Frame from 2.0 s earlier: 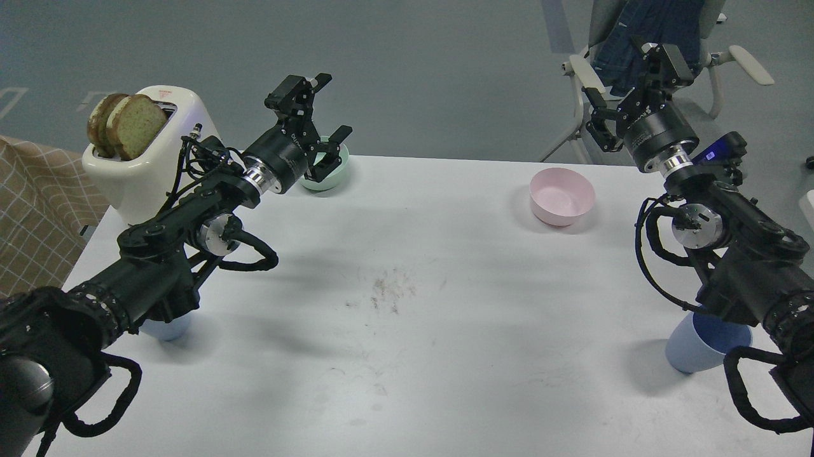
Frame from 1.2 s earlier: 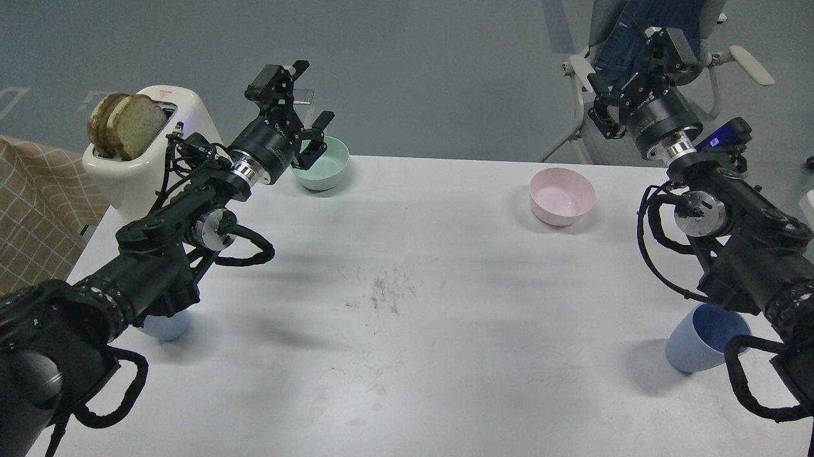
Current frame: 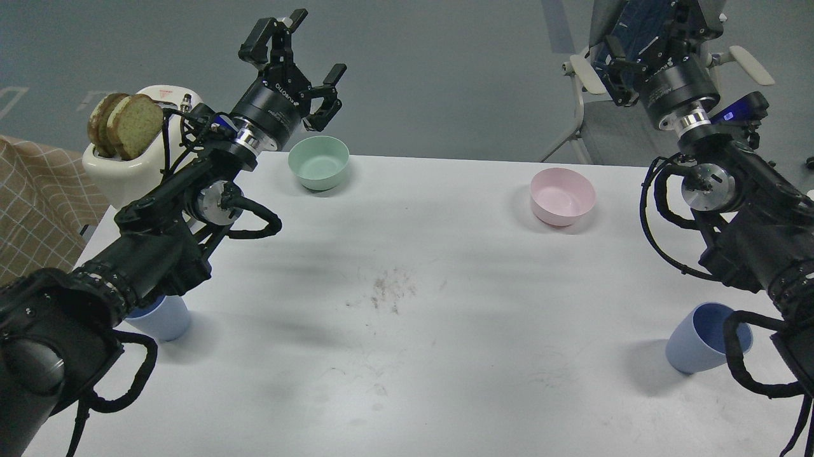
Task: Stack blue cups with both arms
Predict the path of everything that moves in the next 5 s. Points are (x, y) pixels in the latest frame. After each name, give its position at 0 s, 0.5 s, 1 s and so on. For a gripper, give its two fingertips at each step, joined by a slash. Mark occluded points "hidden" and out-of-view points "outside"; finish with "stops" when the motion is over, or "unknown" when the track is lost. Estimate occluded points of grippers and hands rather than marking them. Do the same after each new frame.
blue cup: (153, 305) (153, 305) (153, 305) (153, 305) (153, 305) (153, 305) (186, 270) (340, 212) (437, 272) (439, 300) (439, 307)
robot's left gripper: (304, 16)/(341, 66) outside/(339, 48) (256, 95)/(229, 99) (134, 248)/(90, 229) (150, 287)/(115, 274) (134, 288)/(134, 288) (156, 242)/(156, 242) (323, 183)/(323, 183) (434, 243)/(434, 243) (440, 277)/(440, 277) (449, 290)/(435, 243)
robot's right gripper: outside/(611, 35) outside/(610, 29) outside/(615, 30) outside/(610, 33) outside/(609, 36) outside/(607, 42) outside/(612, 16) outside outside outside outside

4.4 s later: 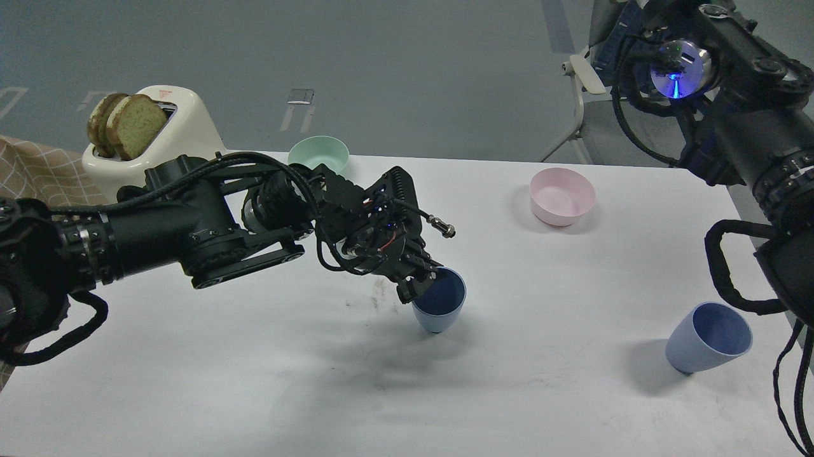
blue cup: (708, 338) (708, 338) (708, 338) (708, 338) (708, 338) (708, 338) (708, 338) (711, 328) (703, 254) (594, 162) (461, 228)
robot's left gripper: (440, 276)/(440, 276) (443, 297)/(431, 250) (476, 102)/(440, 85) outside/(415, 31) (466, 13)/(438, 47) (466, 23)/(439, 56) (465, 25)/(438, 58) (464, 31)/(437, 62) (461, 28)/(434, 60) (455, 25)/(428, 56) (439, 16)/(412, 48)
robot's right gripper: outside outside outside (720, 120)/(751, 137) (755, 280)/(798, 287) (732, 316)/(773, 324) (730, 323)/(746, 325) (727, 324)/(727, 324) (748, 258)/(748, 258) (618, 138)/(618, 138) (466, 201)/(466, 201)

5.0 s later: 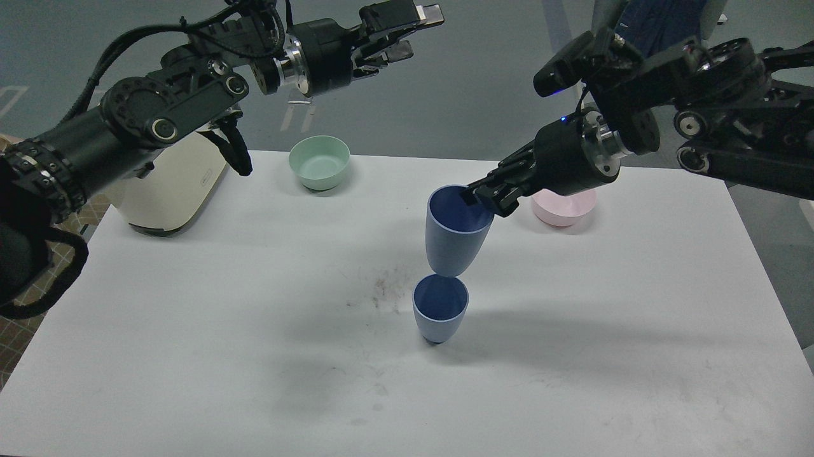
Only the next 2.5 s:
blue cup: (458, 230) (435, 263) (439, 271) (439, 286) stops
robot's left gripper: (439, 16)/(412, 48) (439, 12)/(412, 45) (439, 13)/(412, 45) (437, 13)/(410, 45) (434, 8)/(407, 42) outside
robot's right gripper: (465, 203)/(465, 203) (434, 236)/(434, 236) (447, 242)/(447, 242) (441, 251)/(453, 232) (442, 189)/(478, 162) outside

